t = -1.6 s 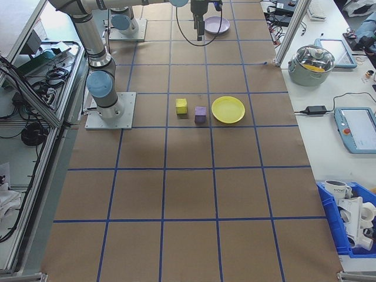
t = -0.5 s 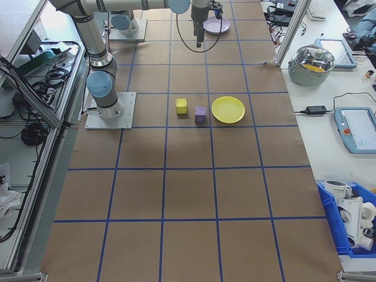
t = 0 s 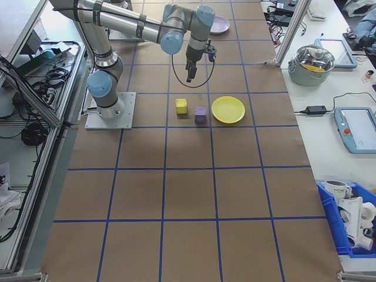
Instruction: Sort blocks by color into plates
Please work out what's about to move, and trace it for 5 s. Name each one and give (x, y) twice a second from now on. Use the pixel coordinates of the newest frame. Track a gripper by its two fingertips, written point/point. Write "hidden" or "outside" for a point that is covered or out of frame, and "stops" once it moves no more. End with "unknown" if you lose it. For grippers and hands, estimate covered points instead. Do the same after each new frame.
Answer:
yellow block: (182, 106) (182, 106) (182, 106) (185, 104) (196, 100) (206, 96) (212, 99) (219, 103) (223, 105) stops
right gripper: (189, 82)/(189, 78) (186, 93)/(186, 87) (183, 103)/(183, 96) (185, 109)/(185, 102) (195, 105)/(195, 98) (204, 101)/(205, 94) (213, 103)/(213, 96) (221, 104)/(221, 97) (220, 109)/(220, 102) (208, 118)/(208, 110) (202, 115)/(203, 107)

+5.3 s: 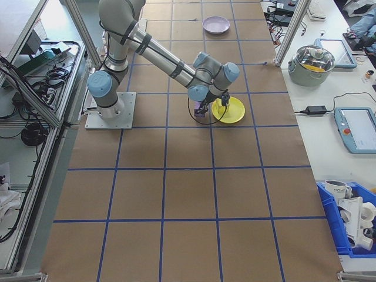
purple block: (200, 109) (196, 83) (193, 59) (191, 56) (190, 52) stops
right gripper: (199, 113)/(200, 106) (195, 88)/(196, 81) (191, 63)/(192, 57) (190, 58)/(191, 53) (189, 54)/(190, 49) (193, 57)/(194, 51) (200, 64)/(202, 59) (208, 71)/(209, 66) (212, 66)/(213, 62) (214, 56)/(214, 53) (216, 47)/(216, 43)

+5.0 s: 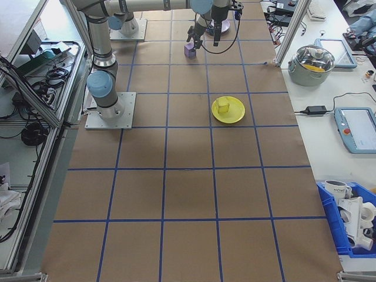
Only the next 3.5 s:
purple block: (190, 51) (192, 51) (199, 40) hidden hidden hidden hidden (220, 22)
right gripper: (216, 46)/(216, 43) (206, 45)/(206, 41) stops
left gripper: (188, 42)/(195, 49) (190, 46)/(196, 51) (197, 36)/(202, 41) outside outside outside outside outside

